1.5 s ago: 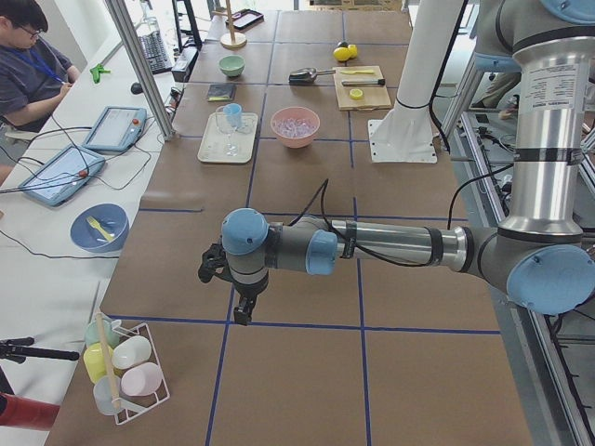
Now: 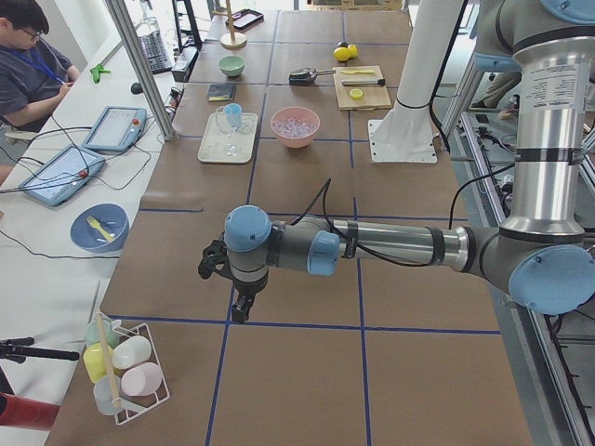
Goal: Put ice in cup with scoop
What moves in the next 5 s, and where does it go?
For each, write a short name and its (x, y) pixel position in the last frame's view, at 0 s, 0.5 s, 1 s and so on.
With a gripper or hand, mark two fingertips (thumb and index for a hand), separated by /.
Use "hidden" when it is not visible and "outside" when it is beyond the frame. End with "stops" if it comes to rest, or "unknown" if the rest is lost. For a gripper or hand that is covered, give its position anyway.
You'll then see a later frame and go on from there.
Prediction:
hand on the left: (71, 85)/(73, 87) (68, 82)/(72, 85) (66, 79)/(70, 83) (65, 76)/(70, 80) stops
robot's left gripper: (244, 316)/(258, 285) (229, 303)/(246, 274) (223, 295)/(242, 267) (215, 277)/(238, 253) (233, 223)/(260, 214) (256, 196)/(282, 193) (267, 177)/(291, 177) (282, 160)/(304, 161) (288, 151)/(309, 152) (291, 148)/(311, 148) (291, 148)/(312, 148)
robot's right gripper: (311, 4)/outside (311, 3)/outside (311, 3)/outside (309, 3)/outside (306, 6)/outside (305, 9)/(301, 3) (302, 16)/(298, 9) (299, 21)/(296, 14) (299, 28)/(297, 21) (304, 39)/(303, 32) (315, 57)/(316, 49)

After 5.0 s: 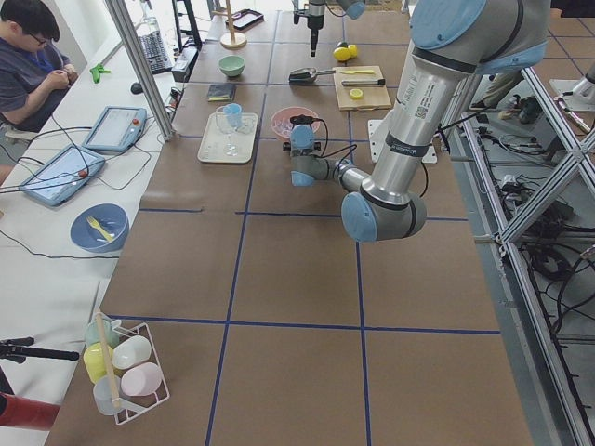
hand on the left: (64, 72)/(70, 75) (64, 71)/(69, 75) (63, 71)/(69, 75) (63, 71)/(69, 74) (63, 71)/(69, 74) (41, 59)/(47, 60) (20, 49)/(27, 46) (20, 46)/(27, 43) (20, 44)/(27, 41) (37, 57)/(44, 56) (60, 75)/(66, 77)
robot's right gripper: (314, 56)/(315, 47) (323, 71)/(323, 62) (324, 78)/(324, 70) (326, 79)/(325, 71) (327, 77)/(327, 69) (329, 77)/(328, 72) (329, 76)/(329, 74) (329, 76)/(328, 73) (329, 73)/(328, 71) (328, 68)/(326, 66) (329, 66)/(326, 64)

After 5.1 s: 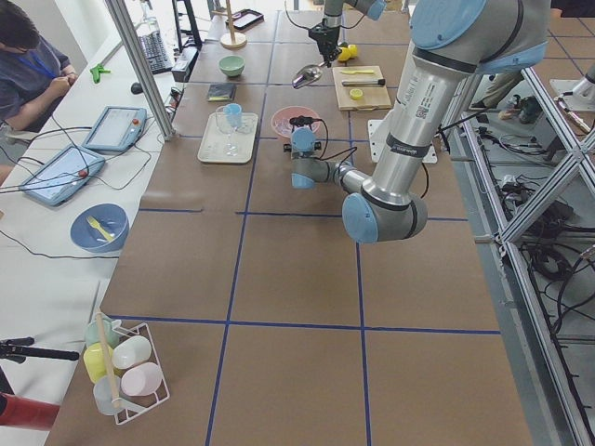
metal scoop: (310, 74) (313, 79) (316, 84) (316, 90) (314, 97) (312, 99) (311, 101) (310, 103) (307, 107) (303, 112) (302, 115)
robot's right gripper: (330, 67)/(327, 65) (336, 68)/(333, 66) (338, 65)/(334, 63) (335, 71)/(331, 69) (332, 76)/(328, 74) (329, 80)/(325, 77) (330, 75)/(326, 73) (326, 79)/(322, 77) (321, 88)/(317, 86) (319, 93)/(315, 91) (316, 99)/(312, 97)

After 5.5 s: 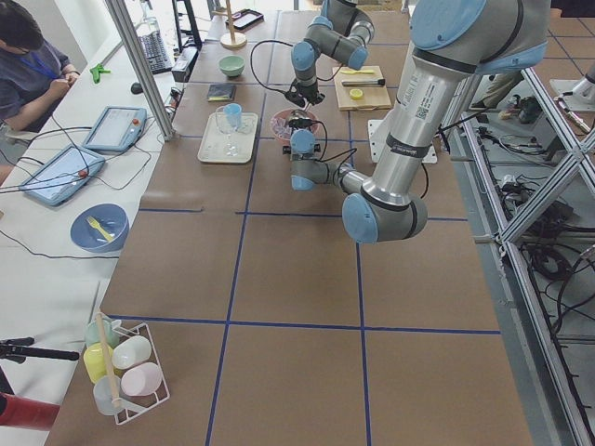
metal scoop: (301, 117) (302, 111) (300, 108) (299, 106) (287, 97) (275, 87) (263, 81) (254, 80) (249, 80) stops
hand on the left: (64, 79)/(71, 82) (64, 79)/(71, 82) (59, 74)/(65, 78) (53, 69)/(59, 74) (60, 71)/(66, 75) (68, 72)/(73, 77) stops
hand on the right: (68, 76)/(71, 83) (68, 76)/(71, 83) (65, 85)/(69, 90) (61, 95)/(68, 99) stops
robot's right gripper: (315, 102)/(311, 100) (318, 96)/(314, 94) (318, 95)/(314, 93) (318, 94)/(314, 92) (316, 91)/(313, 88) (301, 80)/(298, 77) (286, 74)/(284, 71) (278, 73)/(276, 71) (275, 68)/(273, 65) (271, 64)/(269, 62) (271, 63)/(268, 60)

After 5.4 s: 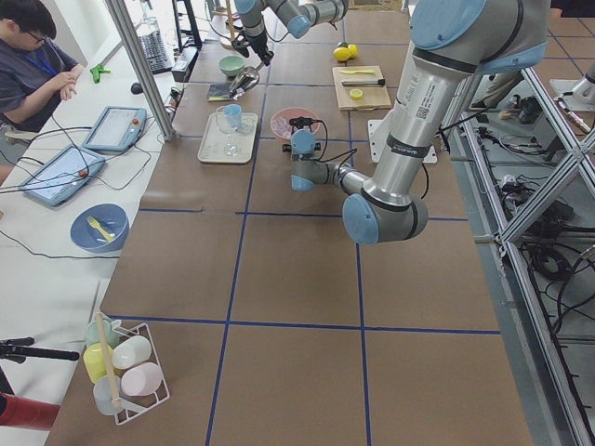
metal scoop: (245, 80) (243, 78) (241, 77) (239, 72) (244, 67) (260, 61) (276, 56) (289, 55) (295, 61) (301, 68) (305, 73)
robot's right gripper: (269, 63)/(266, 61) (266, 60)/(262, 57) (263, 57)/(260, 54) (263, 55)/(260, 53) (268, 51)/(267, 48) (290, 44)/(290, 42) (306, 46)/(307, 44) (315, 56)/(316, 54) (324, 65)/(325, 63) (326, 72)/(327, 70) (328, 75)/(328, 72)

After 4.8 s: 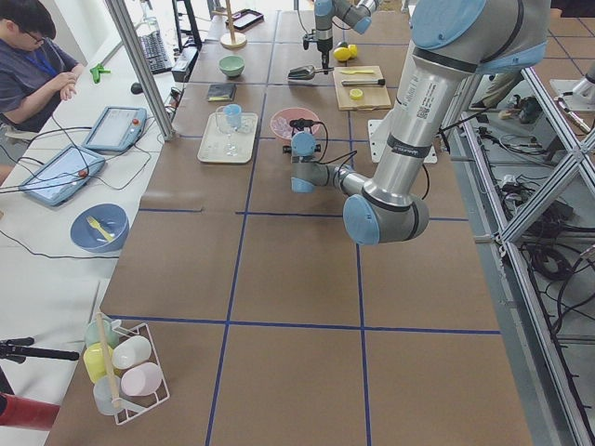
robot's left gripper: (291, 149)/(311, 149) (291, 149)/(311, 149) (291, 151)/(312, 150) (290, 151)/(311, 150) (278, 151)/(299, 151) (257, 166)/(279, 165) (231, 195)/(254, 187) (200, 237)/(222, 218) (199, 289)/(217, 261) (222, 311)/(236, 280) (238, 320)/(249, 287)
robot's right gripper: (327, 74)/(328, 72) (328, 75)/(328, 73) (327, 77)/(327, 71) (320, 74)/(321, 64) (305, 52)/(303, 43) (304, 19)/(299, 11) (317, 5)/outside (320, 4)/outside stops

